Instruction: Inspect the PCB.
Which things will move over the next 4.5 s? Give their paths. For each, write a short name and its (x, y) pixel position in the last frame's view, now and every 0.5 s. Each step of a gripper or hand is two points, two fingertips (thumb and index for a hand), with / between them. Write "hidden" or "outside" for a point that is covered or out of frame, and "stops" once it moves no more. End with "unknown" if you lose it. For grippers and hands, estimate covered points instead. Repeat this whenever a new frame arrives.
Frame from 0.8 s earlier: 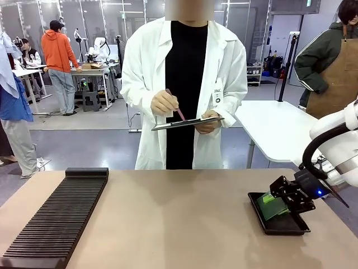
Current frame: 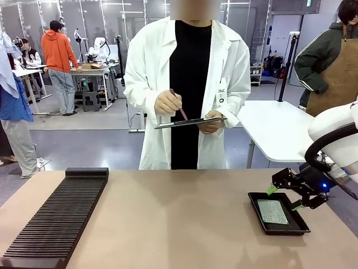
hand on the left: (181, 99)/(181, 108) (182, 92)/(181, 98) (193, 109)/(183, 112) (196, 116)/(190, 118) (186, 117)/(182, 121) (161, 116)/(161, 123) (149, 116)/(151, 126) (148, 117)/(149, 129) (157, 115)/(164, 125) (166, 114)/(169, 127)
hand on the right: (206, 116)/(199, 126) (209, 116)/(201, 124) (211, 115)/(204, 124) (215, 116)/(208, 125) (213, 118)/(206, 127) (202, 117)/(195, 128) (193, 116)/(186, 127) (194, 119)/(185, 131) (200, 114)/(191, 124) (211, 118)/(200, 128)
robot's right gripper: (291, 208)/(269, 192) (292, 208)/(270, 193) (292, 208)/(270, 193) (291, 207)/(270, 191) (310, 201)/(296, 174) (350, 229)/(353, 196) outside stops

